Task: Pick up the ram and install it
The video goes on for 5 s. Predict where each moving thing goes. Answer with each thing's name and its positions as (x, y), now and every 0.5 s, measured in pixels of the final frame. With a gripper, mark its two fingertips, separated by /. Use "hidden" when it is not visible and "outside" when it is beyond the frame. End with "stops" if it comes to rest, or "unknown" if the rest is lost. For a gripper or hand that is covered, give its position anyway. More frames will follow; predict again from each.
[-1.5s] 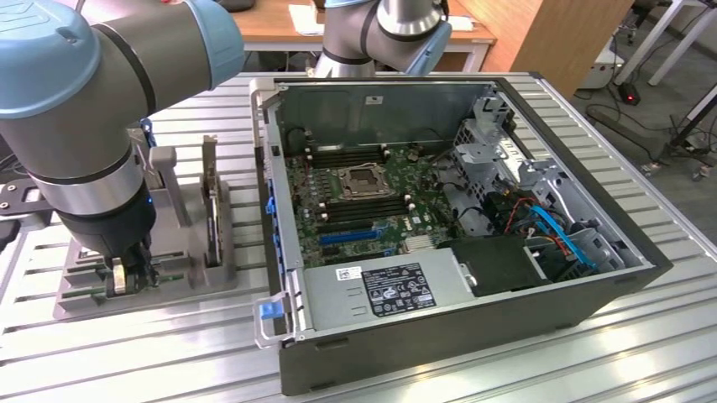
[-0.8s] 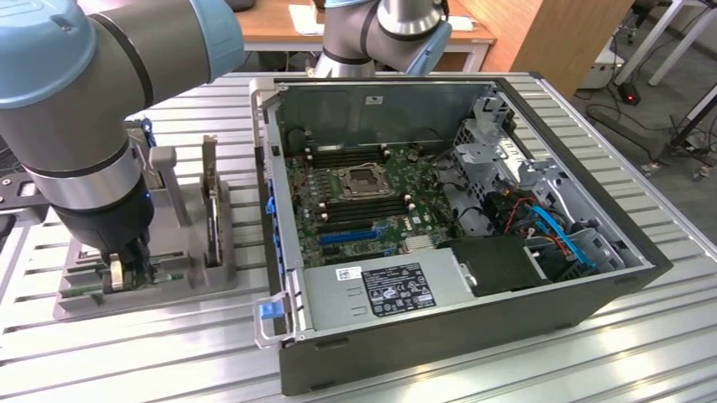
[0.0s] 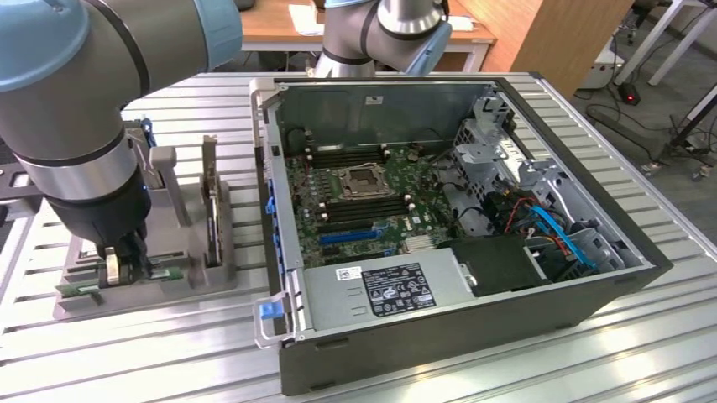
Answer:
green RAM stick: (119, 281) (116, 276) (113, 272) (109, 266) (105, 261) (100, 255) (96, 249) (92, 243) (87, 235) (80, 225) (75, 219)
gripper: (142, 267)/(141, 268) (138, 263)/(138, 263) (135, 258)/(134, 258) (130, 252)/(130, 252) (126, 246)/(126, 246) (122, 241)/(122, 241) (118, 236)/(118, 236) (113, 230)/(113, 230) (108, 223)/(108, 223) (101, 213)/(101, 214) (96, 206)/(96, 207)

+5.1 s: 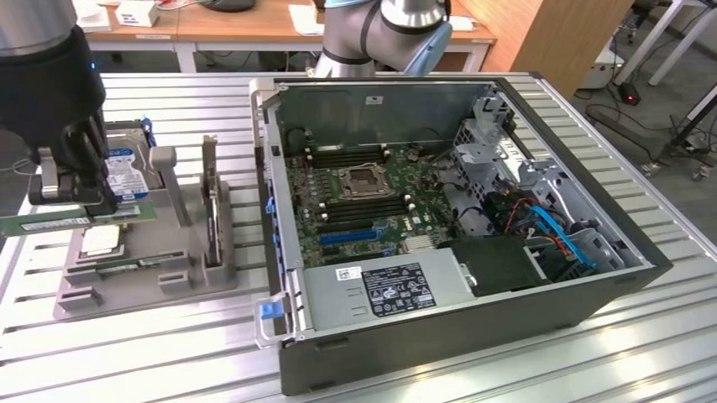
green RAM stick: (74, 218) (70, 213) (66, 208) (63, 203) (60, 198) (56, 193) (53, 187) (49, 180) (45, 172) (42, 165) (38, 157)
gripper: (95, 205)/(95, 206) (92, 200)/(91, 201) (88, 196)/(88, 196) (85, 191)/(84, 191) (81, 186)/(81, 187) (77, 180)/(77, 180) (73, 175)/(73, 175) (68, 168)/(67, 168) (61, 158)/(60, 159) (55, 150)/(54, 150) (52, 146)/(51, 146)

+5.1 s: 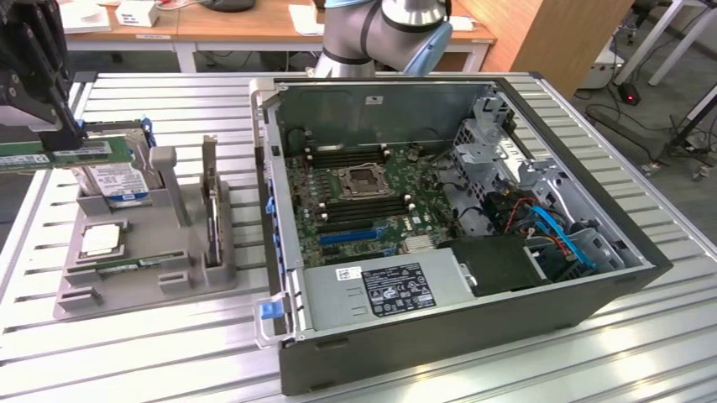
green RAM stick: (37, 156) (42, 155) (46, 154) (51, 154) (61, 153) (79, 151) (97, 150) (111, 149) (131, 146) (155, 144) (175, 144)
gripper: (52, 146)/(51, 146) (52, 146)/(52, 146) (58, 146)/(58, 146) (65, 146)/(65, 146) (78, 145)/(77, 146) (93, 145)/(93, 145) (106, 145)/(106, 145) (118, 144)/(118, 145) (135, 144)/(134, 144) (154, 143)/(154, 144) (173, 143)/(173, 144)

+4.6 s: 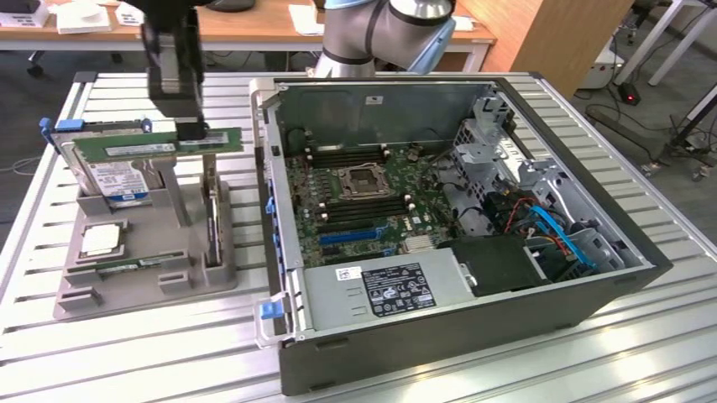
green RAM stick: (159, 144) (179, 144) (197, 143) (214, 142) (236, 141) (276, 139) (305, 137) (324, 136) (342, 134) (359, 134) (374, 133)
gripper: (158, 143)/(157, 144) (176, 143)/(176, 144) (191, 143)/(191, 144) (205, 143)/(205, 144) (221, 144)/(221, 144) (241, 144)/(241, 144) (296, 144)/(296, 144) (317, 144)/(317, 144) (335, 144)/(335, 145) (354, 144)/(354, 145) (372, 144)/(372, 145)

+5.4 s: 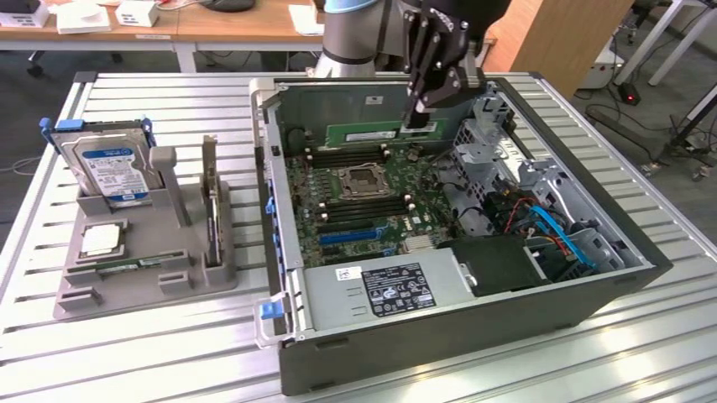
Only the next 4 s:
green RAM stick: (385, 132) (397, 131) (407, 131) (416, 131) (418, 131) (420, 130) (422, 130) (420, 127) (417, 122)
gripper: (385, 144)/(385, 145) (398, 145)/(398, 145) (411, 145)/(411, 145) (421, 145)/(421, 146) (428, 145)/(428, 146) (428, 145)/(429, 146) (428, 144)/(428, 144) (427, 140)/(427, 140) (426, 135)/(426, 135)

